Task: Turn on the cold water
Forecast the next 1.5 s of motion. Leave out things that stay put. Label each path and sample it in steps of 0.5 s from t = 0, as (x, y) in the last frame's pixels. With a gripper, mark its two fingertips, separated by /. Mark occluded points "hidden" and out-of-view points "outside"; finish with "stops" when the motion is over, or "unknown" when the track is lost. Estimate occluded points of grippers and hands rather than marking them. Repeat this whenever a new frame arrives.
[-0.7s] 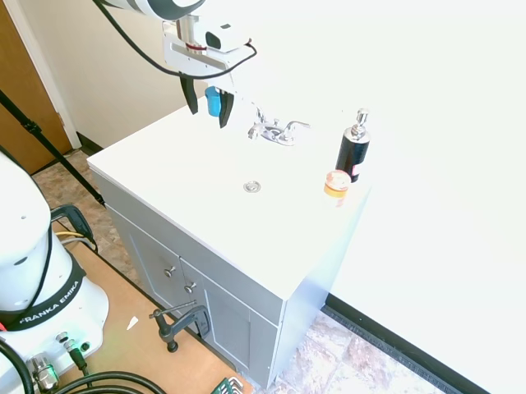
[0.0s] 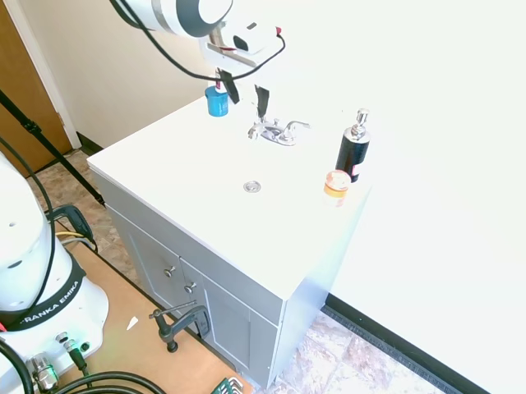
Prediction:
gripper: (268, 101)/(245, 90) (316, 92)/(292, 86) (332, 105)/(308, 100) (331, 115)/(308, 110)

